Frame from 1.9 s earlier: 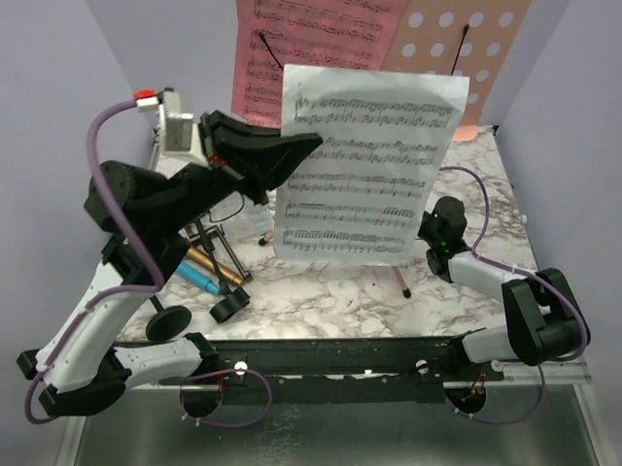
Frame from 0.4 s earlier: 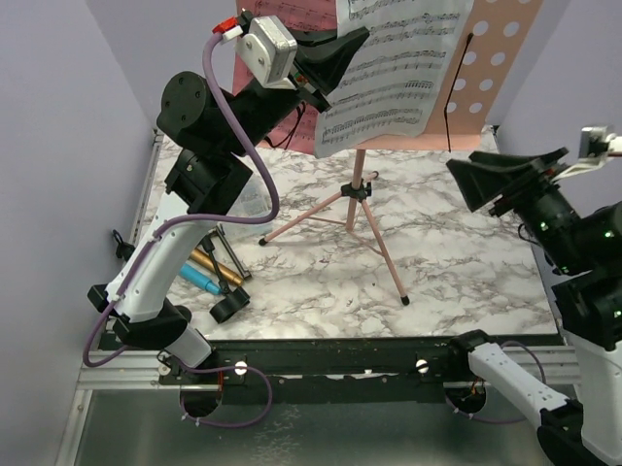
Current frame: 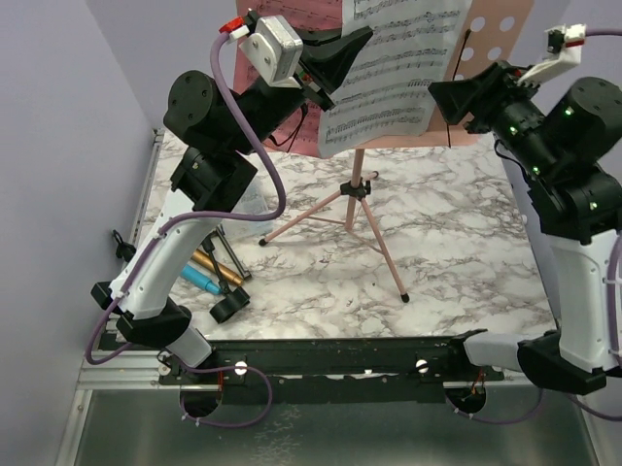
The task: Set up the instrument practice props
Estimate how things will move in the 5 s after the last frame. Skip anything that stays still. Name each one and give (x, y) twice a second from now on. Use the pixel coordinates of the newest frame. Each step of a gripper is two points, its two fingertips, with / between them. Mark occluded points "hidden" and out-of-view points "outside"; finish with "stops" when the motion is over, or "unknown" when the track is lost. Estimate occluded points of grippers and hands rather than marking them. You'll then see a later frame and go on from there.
white sheet music: (391, 68) (395, 66) (397, 65) (404, 66) (415, 67) (422, 65) stops
pink sheet music: (307, 70) (303, 70) (301, 71) (299, 71) stops
robot's left gripper: (367, 24)/(367, 24) (371, 25)/(371, 25) (372, 20)/(372, 20) (372, 15)/(372, 15) (391, 14)/(391, 14) (392, 9)/(392, 9) (394, 11)/(396, 13) (340, 23)/(376, 50) (250, 146)/(281, 172) (257, 251)/(284, 248) (269, 230)/(295, 221)
robot's right gripper: (434, 84)/(455, 86) (441, 79)/(453, 80) (444, 74)/(444, 74) (445, 79)/(445, 78) (442, 78)/(442, 78) (442, 78)/(442, 78) (436, 79)/(447, 77) (439, 132)/(465, 122) (399, 230)/(420, 221) (381, 249)/(399, 251) (378, 243)/(397, 246)

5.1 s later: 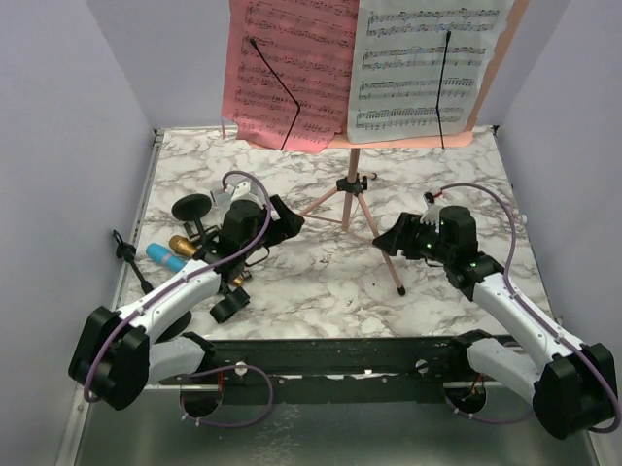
white sheet music: (426, 67) (426, 67) (431, 69) (445, 68) (435, 62) (400, 52) (391, 48) stops
pink sheet music: (294, 72) (294, 72) (296, 69) (316, 57) (328, 37) (323, 25) (325, 18) stops
pink tripod music stand: (365, 132) (365, 132) (369, 134) (388, 131) (391, 120) (377, 109) (374, 102) stops
robot's left gripper: (280, 228)/(303, 219) (294, 231)/(308, 223) (295, 229)/(306, 220) (308, 215)/(318, 205) (314, 182)/(324, 170) (297, 144)/(306, 130) (281, 160)/(293, 142) (236, 201)/(258, 184) (198, 251)/(214, 228) (207, 248)/(216, 236) (209, 240)/(214, 235)
robot's right gripper: (374, 240)/(392, 242) (358, 212)/(371, 208) (358, 214)/(359, 213) (365, 212)/(367, 211) (358, 194)/(360, 194) (345, 173)/(347, 173) (342, 162)/(344, 163) (339, 168)/(348, 175) (350, 188)/(370, 194) (364, 216)/(388, 217) (370, 220)/(395, 220)

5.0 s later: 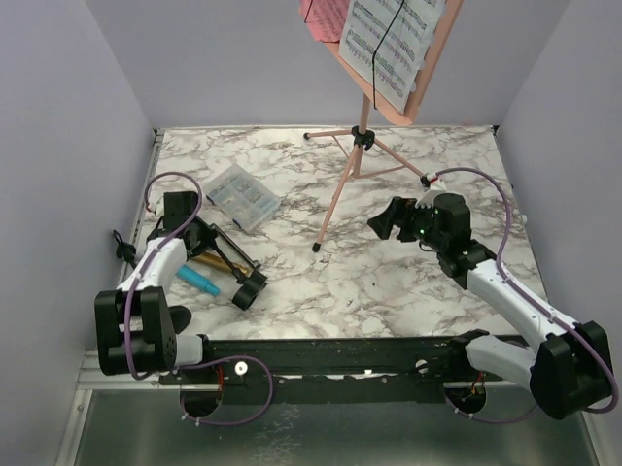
black microphone stand with ring holder: (219, 249) (247, 222) (312, 245) (329, 250) (334, 241) (356, 234) (374, 229) (374, 229) (374, 228) (374, 228) (361, 233)
gold microphone: (208, 258) (206, 258) (206, 258) (206, 258) (206, 258) (206, 258) (206, 258) (206, 258) (207, 240) (230, 178) (332, 160)
dark metal crank tool: (223, 246) (223, 246) (223, 246) (223, 246) (223, 246) (223, 246) (223, 246) (223, 246) (222, 231) stops
robot's left gripper: (209, 240)/(214, 235) (248, 194)/(251, 188) (319, 238)/(319, 230) (332, 240)/(333, 232) (330, 256)/(330, 221) (236, 249)/(252, 220) (181, 270)/(188, 239) (192, 270)/(195, 244) (194, 248)/(196, 238) (192, 181)/(197, 172) (315, 144)/(322, 153)
robot's right gripper: (370, 220)/(395, 220) (359, 229)/(382, 223) (330, 276)/(342, 248) (323, 254)/(333, 226) (327, 232)/(328, 231) (361, 224)/(363, 223) (372, 216)/(374, 214) (369, 218)/(371, 216) (361, 226)/(375, 214) (361, 231)/(387, 216) (355, 228)/(360, 223)

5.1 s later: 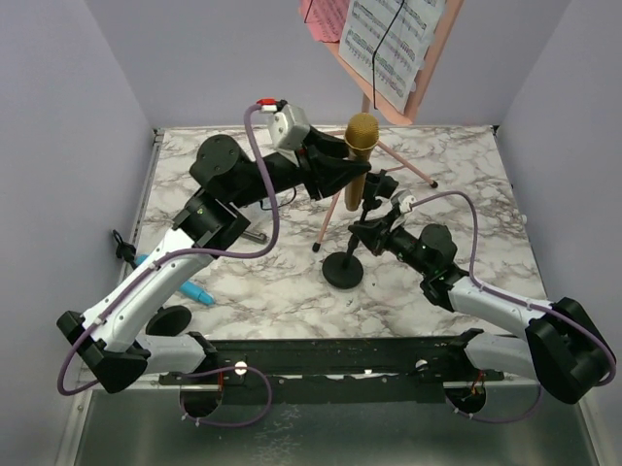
black microphone stand with ring holder: (358, 234) (355, 235) (354, 236) (353, 237) (352, 238) (349, 241) (346, 243) (346, 244) (346, 245) (347, 252) (350, 250)
gold microphone: (359, 159) (370, 134) (375, 143) (377, 151) (368, 158) (354, 169) (350, 176) (351, 178) (351, 180) (341, 203) (345, 203)
robot's left gripper: (360, 146)/(366, 159) (372, 119)/(380, 135) (389, 137)/(396, 151) (383, 141)/(390, 154) (374, 147)/(382, 158) (356, 161)/(362, 172) (355, 171)/(359, 183) (357, 173)/(359, 185) (358, 174)/(360, 187) (351, 195)/(354, 205) (349, 193)/(352, 204)
robot's right gripper: (352, 224)/(353, 223) (348, 227)/(350, 226) (346, 228)/(349, 226) (346, 228)/(348, 226) (345, 230)/(347, 228) (336, 246)/(357, 219) (356, 233)/(368, 199) (350, 239)/(347, 203) (348, 232)/(344, 206) (348, 224)/(347, 213) (351, 227)/(354, 196)

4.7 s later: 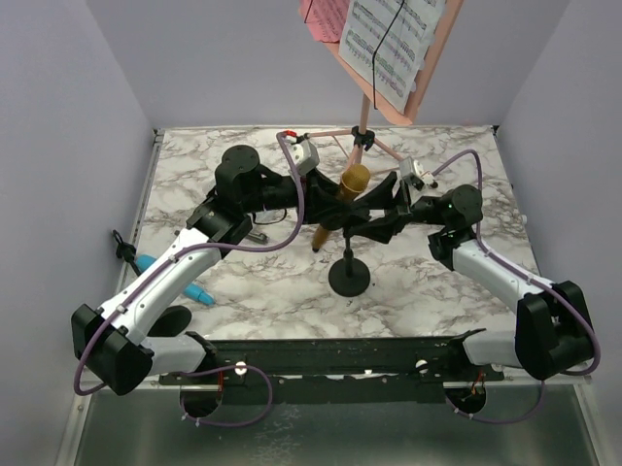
black microphone stand with ring holder: (348, 251) (352, 248) (357, 243) (363, 237) (364, 241) (363, 245) stops
gold microphone: (340, 206) (349, 202) (359, 194) (365, 188) (366, 195) (367, 200) (367, 200) (367, 197) (370, 205) stops
robot's left gripper: (349, 195)/(352, 206) (348, 189)/(353, 199) (368, 178)/(374, 188) (370, 175)/(377, 184) (371, 187)/(376, 197) (369, 188)/(377, 202) (361, 188)/(381, 213) (369, 200)/(380, 212) (373, 208)/(384, 223) (371, 213)/(381, 227) (357, 214)/(379, 239)
robot's right gripper: (349, 229)/(347, 207) (355, 228)/(363, 202) (367, 231)/(384, 211) (354, 235)/(366, 226) (351, 240)/(374, 223) (366, 224)/(389, 207) (365, 230)/(388, 218) (371, 242)/(386, 233) (387, 237)/(402, 232) (383, 242)/(400, 236) (361, 265)/(378, 251)

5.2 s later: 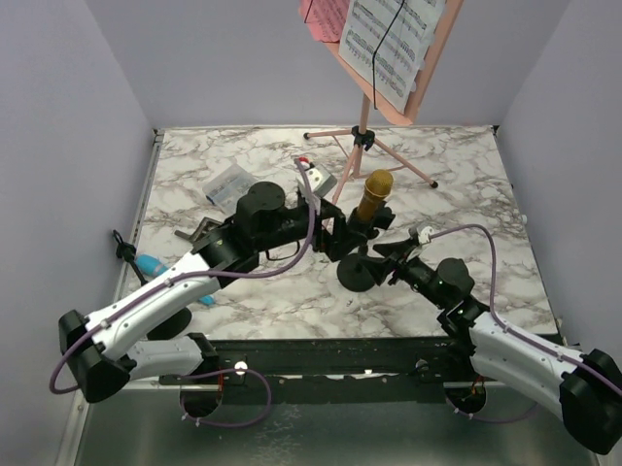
black microphone stand with ring holder: (363, 247) (363, 246) (382, 231) (452, 208) (487, 206) stops
gold microphone: (367, 207) (367, 205) (399, 181) (468, 158) (514, 159) stops
blue microphone: (175, 279) (175, 279) (175, 279) (175, 279) (175, 279) (175, 279) (175, 279) (175, 279) (193, 268) (242, 267) (274, 260)
robot's left gripper: (342, 212)/(366, 237) (292, 201)/(323, 222) (281, 205)/(313, 225) (279, 211)/(311, 229) (282, 219)/(313, 234) (271, 221)/(304, 226) (153, 252)/(170, 222) (148, 282)/(155, 250) (162, 277)/(168, 252) (228, 265)/(232, 257) (256, 258)/(277, 235)
robot's right gripper: (360, 256)/(374, 245) (358, 242)/(366, 236) (370, 219)/(372, 218) (453, 196)/(457, 197) (492, 199)/(497, 201) (481, 193)/(513, 208) (448, 218)/(477, 232) (427, 219)/(454, 227) (416, 222)/(440, 228) (400, 228)/(425, 230) (361, 248)/(387, 243)

